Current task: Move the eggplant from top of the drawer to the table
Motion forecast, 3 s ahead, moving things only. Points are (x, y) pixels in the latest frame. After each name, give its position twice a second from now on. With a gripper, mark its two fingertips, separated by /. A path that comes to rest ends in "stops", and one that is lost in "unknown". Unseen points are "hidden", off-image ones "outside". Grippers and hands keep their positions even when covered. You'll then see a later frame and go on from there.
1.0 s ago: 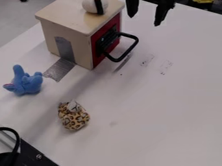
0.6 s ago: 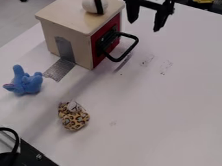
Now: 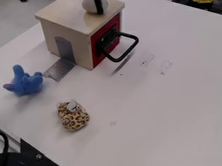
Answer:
white egg-shaped toy with black band: (95, 5) (95, 5) (94, 6) (107, 10) (133, 18) (153, 36) (164, 61)
black robot gripper: outside (88, 0)/(107, 2) (92, 8)/(103, 15) (105, 11)/(116, 17) (130, 17)/(142, 21) (148, 33)/(162, 38) (156, 58)/(174, 62)

